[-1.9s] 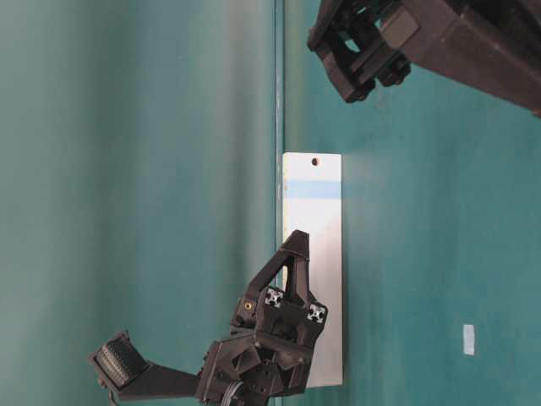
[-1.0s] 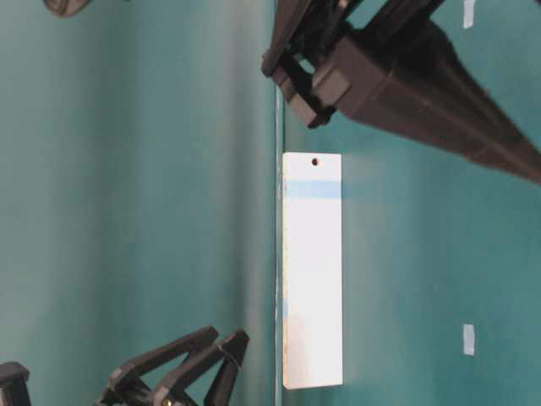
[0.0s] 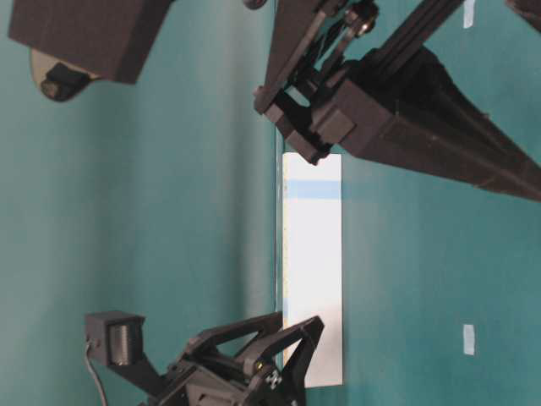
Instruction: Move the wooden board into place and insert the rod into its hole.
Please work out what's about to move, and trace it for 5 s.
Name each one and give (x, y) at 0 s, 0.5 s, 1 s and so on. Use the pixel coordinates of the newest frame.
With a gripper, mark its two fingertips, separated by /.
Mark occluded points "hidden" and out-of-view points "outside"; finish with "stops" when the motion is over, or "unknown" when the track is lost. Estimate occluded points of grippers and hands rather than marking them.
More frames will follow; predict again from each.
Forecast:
white wooden board with blue tape: (313, 270) (313, 270) (311, 268) (276, 242) (303, 211) (339, 194) (374, 180) (406, 173) (425, 176) stops
left gripper: (320, 321)/(283, 316) (342, 306)/(301, 305) (338, 295)/(308, 299) (306, 272)/(275, 277) (339, 238)/(312, 246) (379, 223)/(347, 233) (416, 213)/(377, 225) (444, 210)/(403, 221) (452, 216)/(414, 224) (447, 229)/(414, 233) (448, 260)/(414, 262)
right gripper: (539, 127)/(539, 200) (539, 120)/(539, 194) (539, 108)/(539, 181) (539, 106)/(539, 176) (539, 106)/(539, 175) (539, 106)/(539, 175) (539, 106)/(539, 175) (539, 102)/(539, 171) (539, 99)/(539, 164) (539, 101)/(539, 164) outside

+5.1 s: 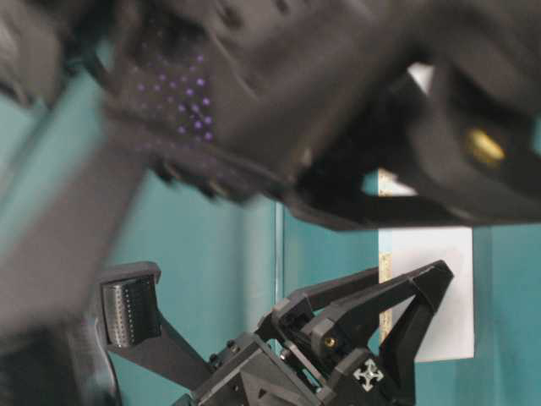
left gripper: (448, 266)/(414, 267) (449, 278)/(415, 278) (450, 289)/(416, 289) (451, 295)/(416, 293) (451, 299)/(416, 296) stops

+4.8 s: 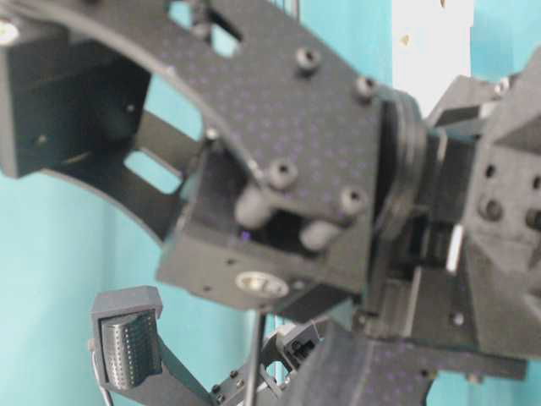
short wooden rod: hidden hidden hidden (352, 241) (252, 124) (265, 96) (277, 67) (291, 52) (308, 53) (328, 60) (355, 61)
left gripper: (452, 299)/(416, 296) (452, 299)/(416, 296) (452, 299)/(415, 296) (452, 299)/(410, 296) (452, 300)/(411, 297) (453, 303)/(414, 301) (453, 306)/(417, 304) (454, 307)/(420, 306) (455, 306)/(423, 307) stops
right gripper: outside outside outside (352, 281)/(342, 271) (236, 152)/(229, 147) (248, 117)/(239, 116) (260, 82)/(249, 85) (275, 63)/(262, 68) (291, 64)/(279, 70) (312, 70)/(298, 76) (339, 71)/(324, 77)

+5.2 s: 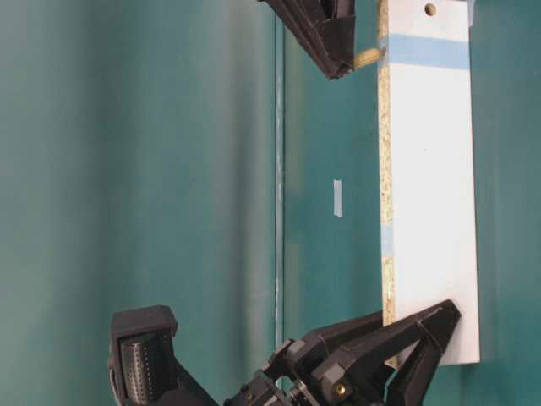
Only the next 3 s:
short wooden rod: (364, 59) (373, 58) (372, 53) (379, 53) (386, 52) stops
right gripper: (348, 70)/(333, 76) (359, 71)/(344, 78) (359, 57)/(345, 64) (372, 57)/(356, 64) (385, 58)/(368, 66) (406, 47)/(375, 68) (404, 26)/(363, 60)

